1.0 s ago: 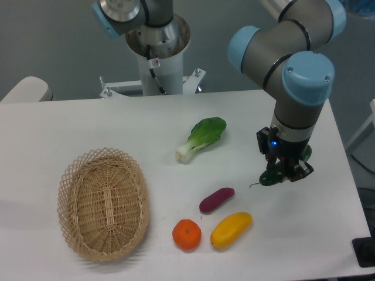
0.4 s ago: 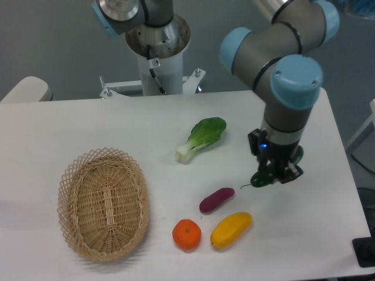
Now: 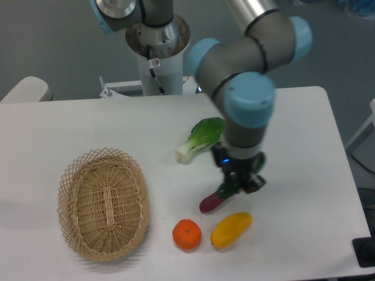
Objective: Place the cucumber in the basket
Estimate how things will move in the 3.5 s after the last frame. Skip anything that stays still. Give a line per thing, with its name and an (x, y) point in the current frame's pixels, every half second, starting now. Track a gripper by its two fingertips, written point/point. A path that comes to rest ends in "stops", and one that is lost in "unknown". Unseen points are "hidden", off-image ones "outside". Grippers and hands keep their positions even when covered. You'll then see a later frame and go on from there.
dark green cucumber: (241, 175) (178, 174) (120, 180) (105, 199) (108, 205) stops
gripper: (239, 189)/(233, 183) (173, 189)/(166, 184) (121, 189)/(113, 187) (105, 213)/(97, 212) (109, 217)/(99, 215) (119, 228)/(86, 221) (173, 228)/(138, 219) (241, 209)/(206, 193)

